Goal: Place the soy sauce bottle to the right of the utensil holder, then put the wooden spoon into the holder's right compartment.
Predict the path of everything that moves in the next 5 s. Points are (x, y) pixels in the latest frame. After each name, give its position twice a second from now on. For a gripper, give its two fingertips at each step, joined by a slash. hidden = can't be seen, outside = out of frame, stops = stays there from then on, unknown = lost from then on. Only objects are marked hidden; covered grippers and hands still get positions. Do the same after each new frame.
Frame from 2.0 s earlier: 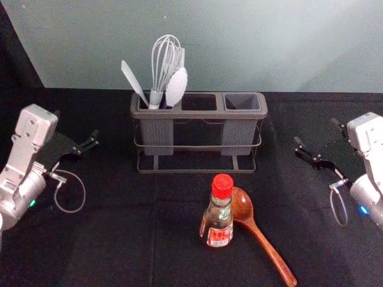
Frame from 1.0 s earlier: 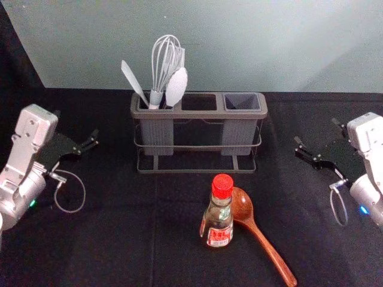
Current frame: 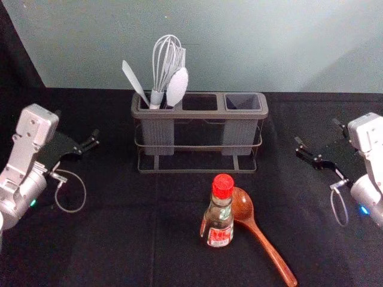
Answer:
soy sauce bottle with red cap: (218, 213) (218, 213) (218, 213) (218, 213) (218, 213) (218, 213) (218, 213) (218, 213) (218, 213) (219, 207) (241, 192)
robot's right gripper: (299, 146)/(334, 129) (299, 146)/(334, 129) (299, 146)/(334, 129) (304, 158)/(340, 138) (293, 187)/(327, 164) (270, 211)/(303, 182) (233, 214)/(264, 183) (208, 206)/(239, 176) (203, 198)/(225, 177) (209, 191)/(221, 180) (227, 173)/(240, 162)

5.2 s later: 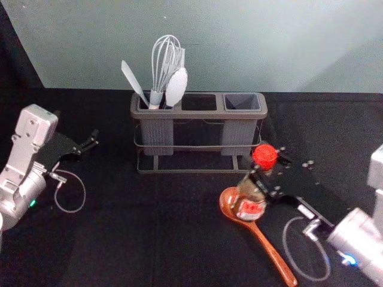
soy sauce bottle with red cap: (255, 184) (289, 163) (292, 147) (290, 135) (286, 129) (282, 127) (281, 128) (282, 129) (281, 130) stops
robot's right gripper: (249, 163)/(262, 153) (291, 142)/(305, 134) (289, 126)/(302, 119) (287, 114)/(300, 108) (283, 107)/(296, 102) (279, 106)/(291, 101) (276, 108)/(288, 103) (276, 109)/(288, 104) (280, 103)/(303, 94) (286, 100)/(322, 85) (264, 134)/(302, 117)

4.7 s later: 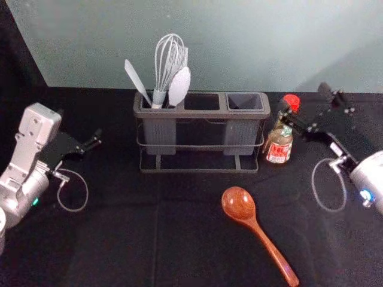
robot's right gripper: (281, 110)/(318, 94) (251, 153)/(289, 136) (236, 178)/(272, 162) (236, 178)/(272, 161) (231, 181)/(267, 164) (223, 199)/(258, 179) (223, 207)/(256, 188) (221, 216)/(254, 197) (221, 217)/(253, 198) (220, 217)/(251, 198) (219, 217)/(249, 198)

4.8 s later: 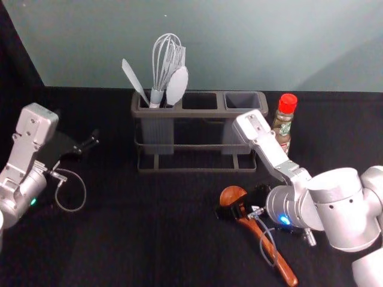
wooden spoon: (254, 230) (254, 230) (254, 230) (257, 229) (260, 221) (265, 201) (274, 172) (281, 148) stops
robot's right gripper: (219, 217)/(250, 198) (218, 218)/(249, 199) (217, 217)/(248, 199) (220, 215)/(246, 200) (222, 206)/(249, 189) (233, 173)/(263, 155) (249, 132)/(285, 113) (252, 126)/(289, 107) stops

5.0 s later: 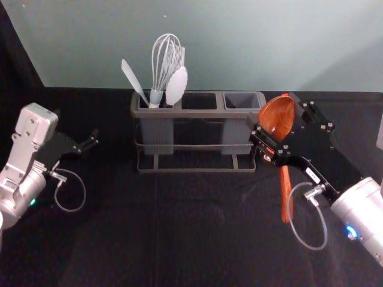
wooden spoon: (281, 148) (272, 112) (263, 75) (253, 54) (244, 35) (241, 48) (238, 74) (236, 93) (234, 99) stops
robot's right gripper: (252, 126)/(289, 107) (242, 103)/(279, 83) (236, 50)/(271, 30) (222, 15)/outside (220, 8)/outside (216, 23)/(246, 6) (217, 54)/(245, 39) (215, 65)/(248, 48) (221, 51)/(257, 34) (280, 30)/(322, 14) (320, 56)/(362, 45)

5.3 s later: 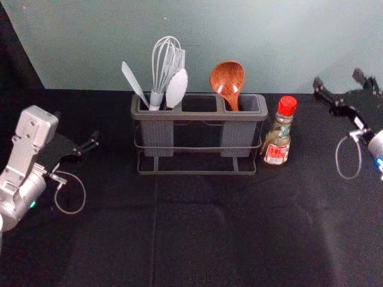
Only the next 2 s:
robot's right gripper: (318, 90)/(356, 81) (305, 121)/(340, 111) (301, 118)/(335, 107) stops

